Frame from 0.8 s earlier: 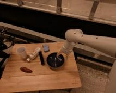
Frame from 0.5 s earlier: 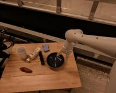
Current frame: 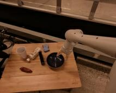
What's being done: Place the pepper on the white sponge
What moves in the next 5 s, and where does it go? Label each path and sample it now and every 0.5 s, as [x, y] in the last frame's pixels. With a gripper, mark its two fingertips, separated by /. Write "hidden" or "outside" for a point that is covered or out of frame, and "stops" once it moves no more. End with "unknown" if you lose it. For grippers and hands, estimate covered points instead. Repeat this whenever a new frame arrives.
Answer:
robot's right gripper: [57, 56]/[67, 60] [57, 56]/[67, 60] [57, 56]/[67, 60] [54, 55]/[64, 59] [51, 55]/[62, 58] [51, 54]/[61, 57] [50, 53]/[60, 56] [49, 53]/[60, 56] [49, 53]/[59, 55] [48, 53]/[58, 55] [47, 52]/[57, 55]

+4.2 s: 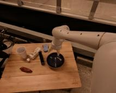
robot's right gripper: [48, 53]/[58, 55] [48, 53]/[58, 55] [47, 52]/[57, 54] [46, 52]/[56, 54] [41, 55]/[52, 56] [39, 57]/[49, 56] [37, 56]/[48, 55] [37, 56]/[47, 54] [34, 58]/[44, 55] [28, 64]/[39, 59] [28, 65]/[38, 59]

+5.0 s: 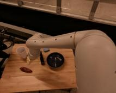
robot's right gripper: [28, 65]/[38, 59] [25, 68]/[35, 62] [22, 69]/[31, 63] [23, 69]/[29, 65] [22, 69]/[28, 65] [16, 71]/[27, 62] [15, 71]/[26, 63] [16, 74]/[27, 66] [19, 73]/[26, 69] [21, 72]/[25, 69] [24, 68]/[25, 68]

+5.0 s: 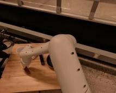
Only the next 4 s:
dark red pepper: [27, 70] [29, 68] [30, 66] [32, 64] [34, 61] [36, 59] [38, 57] [40, 55] [42, 53]
robot's right gripper: [24, 68]/[25, 68] [24, 68]/[25, 67] [23, 66]/[24, 65] [19, 57]/[20, 57] [20, 56]/[22, 54] [19, 57]/[23, 55] [31, 50]/[32, 50] [37, 49]/[39, 49] [39, 51]/[41, 51]

